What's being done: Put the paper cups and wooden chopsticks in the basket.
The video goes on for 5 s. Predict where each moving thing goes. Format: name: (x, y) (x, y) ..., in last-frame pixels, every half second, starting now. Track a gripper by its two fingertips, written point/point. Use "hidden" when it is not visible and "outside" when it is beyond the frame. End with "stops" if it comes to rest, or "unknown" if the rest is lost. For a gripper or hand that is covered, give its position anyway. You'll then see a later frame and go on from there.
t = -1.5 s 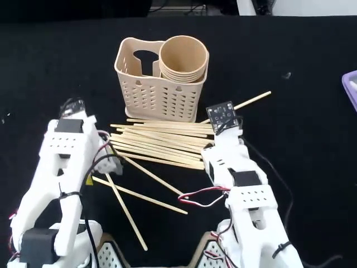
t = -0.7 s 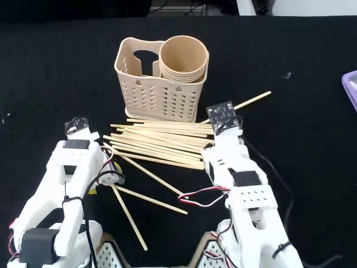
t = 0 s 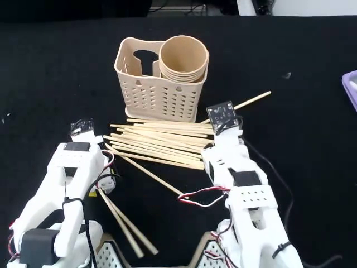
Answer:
wooden chopstick: (122, 216) (112, 204) (103, 193) (98, 186) (99, 186) (99, 186) (95, 187) (83, 156) (47, 68) (98, 27) (122, 33)
wooden chopstick: (116, 216) (107, 202) (98, 188) (92, 180) (91, 178) (90, 176) (89, 178) (75, 149) (38, 63) (92, 21) (120, 33)
left gripper: (93, 194)/(104, 186) (87, 182)/(96, 176) (81, 170)/(87, 166) (77, 165)/(84, 160) (76, 171)/(88, 162) (76, 176)/(93, 163) (81, 173)/(88, 170) (71, 146)/(77, 143) (38, 64)/(50, 59) (83, 12)/(95, 9) (110, 17)/(123, 17)

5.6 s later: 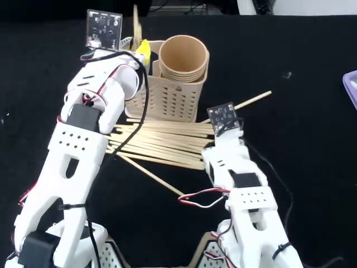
wooden chopstick: (137, 50) (144, 52) (151, 54) (158, 56) stops
wooden chopstick: (139, 60) (146, 60) (153, 59) (161, 58) stops
wooden chopstick: (154, 160) (154, 160) (154, 160) (154, 160) (154, 158) (155, 163) (155, 173) (149, 186) stops
wooden chopstick: (162, 157) (162, 157) (162, 157) (162, 157) (161, 158) (163, 162) (166, 167) (167, 166) (169, 162) (173, 167) (180, 177)
wooden chopstick: (159, 154) (159, 154) (159, 154) (159, 154) (157, 155) (157, 159) (159, 164) (169, 166) (167, 168) stops
wooden chopstick: (166, 148) (166, 148) (166, 148) (166, 148) (166, 149) (169, 156) (172, 165) (170, 160) (170, 159) (170, 161) (169, 164)
wooden chopstick: (152, 148) (152, 148) (152, 148) (152, 148) (152, 151) (158, 159) (167, 169) (168, 169) (168, 170) (170, 173) (173, 178)
wooden chopstick: (159, 146) (159, 146) (159, 146) (159, 146) (157, 149) (161, 154) (166, 157) (160, 152) (163, 150) (166, 151) (169, 153)
left gripper: (132, 38)/(145, 40) (111, 77)/(123, 77) (91, 117)/(101, 115) (70, 156)/(79, 152) stops
right gripper: (210, 152)/(215, 149) (201, 159)/(208, 152) (192, 165)/(201, 155) (183, 172)/(194, 159) (181, 170)/(188, 160) (187, 176)/(192, 168) (194, 186)/(200, 177) (181, 188)/(192, 172) (179, 173)/(186, 162) (182, 176)/(188, 167) (188, 190)/(195, 180)

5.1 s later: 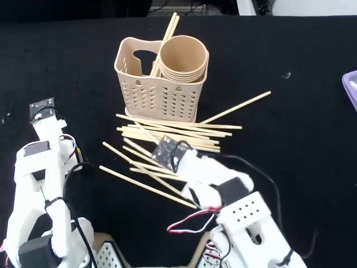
wooden chopstick: (181, 179) (179, 190) (177, 198) stops
wooden chopstick: (168, 164) (174, 168) (179, 172) (179, 174) (180, 175) (180, 175) (180, 175) (180, 175) (180, 174) stops
wooden chopstick: (170, 154) (177, 162) (183, 168) (183, 171) (185, 167) (185, 168) (182, 171) (177, 170) (172, 165) (171, 158) (173, 156)
wooden chopstick: (170, 142) (170, 142) (170, 142) (170, 142) (170, 142) (170, 142) (170, 142) (170, 149) (169, 157) (170, 153) (171, 150)
right gripper: (190, 193)/(196, 183) (187, 188)/(194, 177) (185, 184)/(193, 172) (187, 181)/(195, 171) (191, 175)/(196, 168) (191, 175)/(196, 167) (186, 178)/(195, 167) (183, 179)/(192, 167) (183, 175)/(188, 167) (182, 171)/(186, 164) (182, 171)/(187, 164)

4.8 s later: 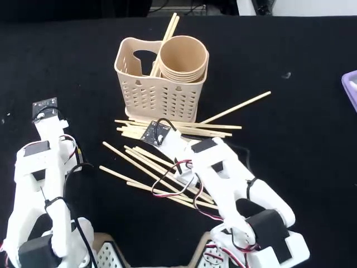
wooden chopstick: (172, 154) (176, 159) (180, 165) (189, 166) (198, 168) (199, 169) (198, 170) (184, 141) (165, 131) (177, 50) (144, 25)
wooden chopstick: (171, 149) (173, 151) (176, 155) (185, 159) (193, 164) (195, 165) (195, 165) (186, 142) (166, 133) (177, 56) (145, 31)
right gripper: (182, 171)/(186, 164) (182, 170)/(188, 163) (185, 170)/(191, 163) (194, 173)/(200, 166) (203, 176)/(209, 169) (200, 173)/(205, 167) (193, 169)/(197, 163) (200, 156)/(204, 152) (189, 159)/(195, 153) (170, 69)/(182, 65) (138, 20)/(150, 20)

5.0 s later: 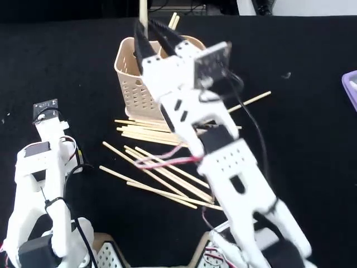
wooden chopstick: (145, 170) (145, 170) (145, 170) (145, 170) (145, 168) (146, 166) (147, 163) (146, 156) (145, 147) stops
wooden chopstick: (178, 197) (178, 197) (178, 197) (178, 197) (179, 192) (179, 186) (180, 180) (181, 175) (183, 170) stops
wooden chopstick: (168, 175) (168, 175) (168, 175) (168, 175) (169, 172) (170, 168) (172, 164) (172, 161) (172, 157) stops
wooden chopstick: (181, 172) (181, 172) (181, 172) (181, 172) (181, 170) (182, 167) (182, 164) (183, 161) (184, 157) stops
wooden chopstick: (170, 175) (170, 175) (170, 175) (170, 175) (170, 172) (172, 167) (173, 162) (173, 151) (174, 138) stops
wooden chopstick: (144, 25) (136, 32) (132, 50) (132, 55) stops
wooden chopstick: (145, 31) (137, 39) (134, 54) stops
left gripper: (71, 157)/(80, 154) (71, 157)/(80, 154) (71, 157)/(80, 154) (94, 157)/(103, 160) (111, 161)/(118, 168) (124, 167)/(129, 177) (137, 173)/(141, 185) (142, 176)/(145, 187) (146, 178)/(148, 188) (149, 178)/(152, 188) (153, 179)/(155, 188)
right gripper: (138, 20)/(150, 20) (132, 33)/(141, 31) (141, 45)/(164, 36) (204, 119)/(215, 111) (219, 144)/(227, 137) (220, 153)/(228, 147) (221, 161)/(230, 157) stops

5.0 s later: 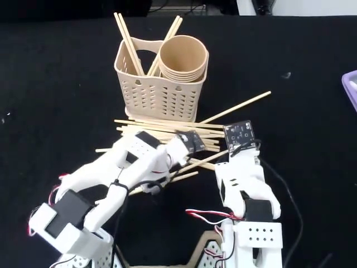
wooden chopstick: (145, 147) (145, 147) (145, 147) (145, 147) (145, 149) (146, 154) (146, 159) stops
wooden chopstick: (147, 188) (146, 177) (122, 144) (112, 80) (102, 48) (102, 77) (103, 100) stops
wooden chopstick: (183, 170) (181, 162) (150, 125) (126, 53) (94, 22) (117, 23) (137, 26) (138, 42) (137, 51) stops
left gripper: (153, 179)/(155, 188) (148, 172)/(151, 179) (117, 146)/(121, 151) (102, 92)/(110, 94) (98, 34)/(110, 30) (119, 32)/(129, 30) (137, 34)/(144, 34) (134, 45)/(146, 45) (97, 55)/(115, 51) (78, 69)/(96, 63) (83, 85)/(99, 78)
right gripper: (221, 163)/(230, 159) (221, 163)/(230, 159) (247, 152)/(257, 149) (247, 148)/(257, 145) (239, 147)/(249, 143) stops

